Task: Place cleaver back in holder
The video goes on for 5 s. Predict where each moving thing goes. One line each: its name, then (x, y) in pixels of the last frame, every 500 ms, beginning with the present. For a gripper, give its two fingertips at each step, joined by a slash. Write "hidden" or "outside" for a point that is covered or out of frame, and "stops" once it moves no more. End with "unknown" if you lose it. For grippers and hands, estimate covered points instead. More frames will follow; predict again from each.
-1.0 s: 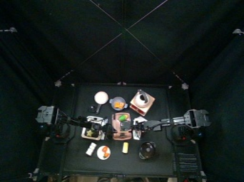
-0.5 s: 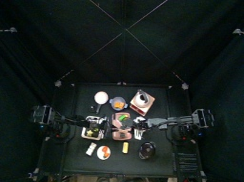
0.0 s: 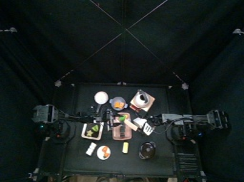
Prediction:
toy cleaver: (133, 126) (145, 128) (148, 132) stops
robot's left gripper: (122, 115)/(122, 124) (130, 110)/(132, 118) (134, 112)/(136, 119) (137, 115)/(139, 123) stops
robot's right gripper: (140, 130)/(140, 129) (151, 133)/(152, 132) (153, 137)/(154, 137) (154, 138)/(155, 137) (154, 138)/(155, 137) (153, 138)/(155, 137) (152, 136)/(154, 135) stops

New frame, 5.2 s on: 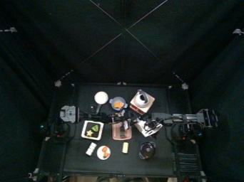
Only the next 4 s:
toy cleaver: (147, 131) (147, 131) (148, 130) (147, 130) (146, 128) (145, 127) stops
robot's left gripper: (137, 117)/(139, 124) (137, 117)/(139, 124) (137, 117)/(139, 124) (137, 117)/(139, 125) (137, 117)/(139, 125) (137, 117)/(139, 125) (137, 117)/(139, 125) (136, 117)/(137, 124) (128, 117)/(129, 125)
robot's right gripper: (151, 135)/(153, 134) (151, 135)/(152, 134) (151, 135)/(152, 134) (150, 134)/(151, 133) (149, 132)/(151, 131) (145, 128)/(150, 125) (144, 126)/(150, 122) (147, 123)/(154, 119) (144, 117)/(150, 113)

